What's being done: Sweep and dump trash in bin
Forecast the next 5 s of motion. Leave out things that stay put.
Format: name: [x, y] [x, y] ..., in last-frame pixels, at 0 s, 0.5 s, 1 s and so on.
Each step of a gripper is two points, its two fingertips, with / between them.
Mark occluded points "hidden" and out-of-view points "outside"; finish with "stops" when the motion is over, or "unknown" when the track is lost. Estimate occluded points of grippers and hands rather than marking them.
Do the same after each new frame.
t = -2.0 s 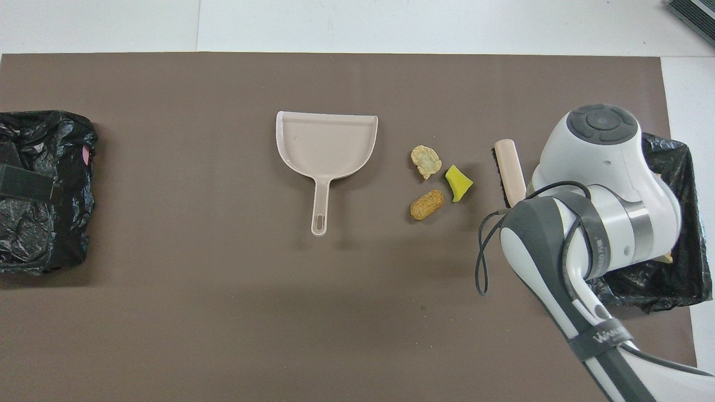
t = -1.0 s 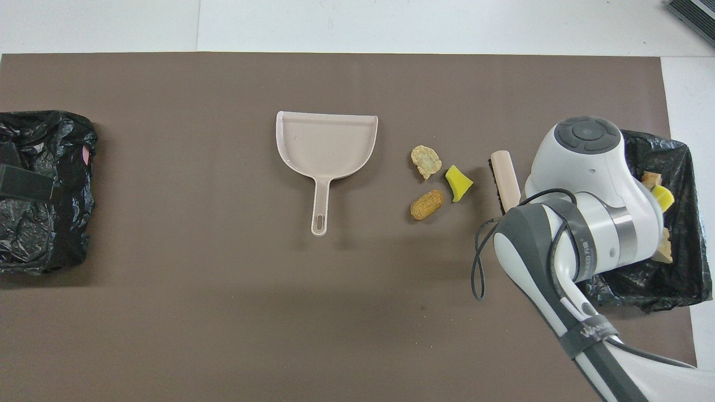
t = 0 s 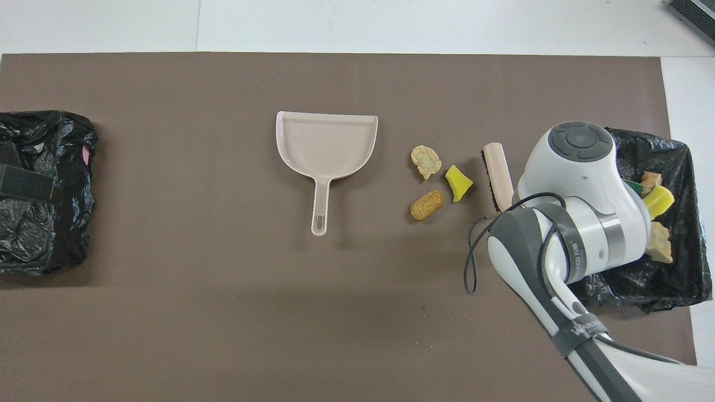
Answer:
pale pink dustpan: [325, 154] [325, 154] [325, 154] [325, 154] [325, 154] [325, 154] [317, 150] [297, 169] [300, 187] [321, 196] [320, 206]
beige hand brush: [505, 203] [505, 203] [505, 203] [502, 201] [483, 207] [479, 209] [455, 212] [446, 210] [474, 207] [442, 231] [396, 236]
yellow sponge scrap: [458, 182] [458, 182] [458, 182] [458, 182] [453, 181] [452, 180] [434, 181] [423, 180] [439, 181] [415, 187] [368, 187]
brown nugget: [427, 204] [427, 204] [427, 204] [427, 204] [427, 204] [427, 204] [417, 208] [407, 213] [406, 214] [402, 215] [331, 210]
pale pastry piece: [426, 161] [426, 161] [426, 161] [426, 161] [426, 161] [426, 161] [415, 161] [408, 156] stops
robot's left gripper: [52, 195]/outside [114, 203]/[45, 194] [254, 201]/[199, 195] [316, 191]/[270, 190] [338, 194]/[296, 194] [332, 196]/[309, 196] [310, 194]/[296, 191] [254, 204]/[244, 194] [245, 207]/[239, 193] [268, 211]/[265, 197] [268, 224]/[264, 211]
robot's right gripper: [522, 245]/[510, 247] [522, 245]/[509, 247] [522, 245]/[509, 247] [520, 241]/[507, 243] [500, 243]/[488, 246] [497, 245]/[485, 247] [463, 251]/[451, 251] [444, 251]/[432, 251] [494, 247]/[482, 248] [464, 271]/[452, 273] [401, 281]/[389, 281]

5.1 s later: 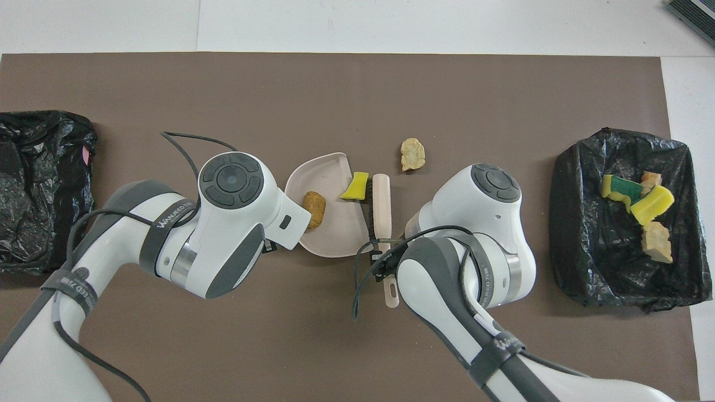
pale pink dustpan: [318, 208] [316, 209] [313, 205] [312, 203] [311, 204] [308, 205] [305, 205] [304, 201] [299, 200] [290, 205] [270, 203]
beige hand brush: [385, 237] [391, 208] [442, 185] [430, 186] [384, 206] [377, 221] [404, 222] [421, 215] [364, 237] [344, 253] [351, 277]
yellow sponge scrap: [356, 186] [354, 185] [350, 180] [349, 179] [328, 186] [308, 194] [308, 193] [305, 189] [303, 191] [293, 192] [273, 186]
brown nugget: [313, 209] [307, 210] [303, 207] [302, 205] [298, 209] [292, 212] [288, 210] [286, 207] [285, 208] [276, 213] [253, 206]
pale pastry piece: [412, 154] [412, 154] [412, 154] [390, 165] [353, 181] [353, 186] [381, 181] [389, 178] [344, 191] [312, 206] [287, 204]
robot's left gripper: [267, 227]/[263, 213] [265, 228]/[261, 215] [263, 228]/[257, 216] [263, 230]/[257, 217] [262, 229]/[257, 216] [259, 227]/[255, 214] [251, 221]/[248, 208] [251, 221]/[248, 208] [252, 224]/[247, 211] [240, 227]/[237, 214] [215, 216]/[213, 202]
robot's right gripper: [391, 279]/[380, 279] [399, 252]/[387, 253] [480, 218]/[468, 223] [459, 211]/[449, 217] [391, 250]/[380, 254] [379, 263]/[367, 262] [416, 278]/[402, 278] [450, 248]/[439, 252] [378, 281]/[367, 284] [348, 301]/[335, 301] [344, 330]/[330, 327]

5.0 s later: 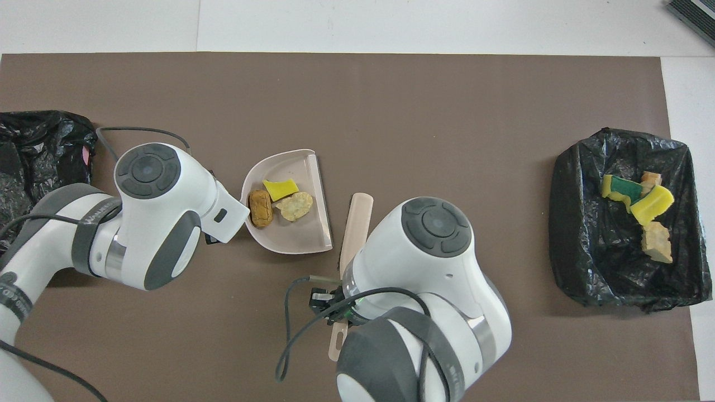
pale pink dustpan: [277, 204] [203, 185] [72, 162] [19, 176] hidden hidden hidden [17, 148] [107, 135] [225, 141] [297, 147]
beige hand brush: [350, 272] [363, 326] [366, 349] stops
yellow sponge scrap: [279, 188] [205, 168] [77, 146] hidden hidden [15, 181] [7, 184] hidden [7, 184] hidden [7, 184]
brown nugget: [260, 208] [182, 190] [51, 171] hidden hidden [2, 207] hidden hidden hidden hidden hidden
pale pastry piece: [294, 205] [221, 187] [93, 166] hidden hidden [13, 223] [34, 236] stops
robot's left gripper: [220, 218]/[218, 204] [131, 203]/[128, 187] outside outside outside outside outside outside [31, 161]/[24, 145] [188, 183]/[176, 175] [286, 194]/[272, 191]
robot's right gripper: [346, 324]/[332, 322] [368, 383]/[354, 382] outside [379, 399]/[366, 399] [389, 379]/[349, 380] [439, 293]/[394, 288] [535, 221]/[485, 213] [665, 210]/[598, 200] outside/[648, 212] outside/[651, 219] outside/[648, 219]

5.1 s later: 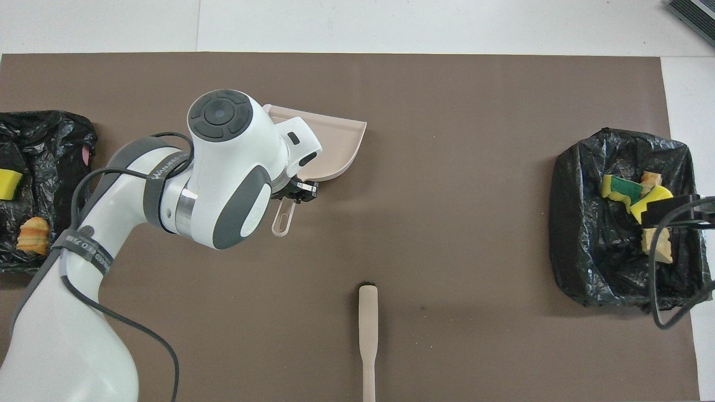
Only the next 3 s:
pale pink dustpan: [309, 148] [352, 161] [367, 163] stops
robot's left gripper: [297, 197]/[283, 194] [358, 203]/[344, 203] [378, 204]/[361, 204] [370, 193]/[325, 196] [241, 175]/[184, 175] [75, 197]/[6, 188] [39, 208]/outside

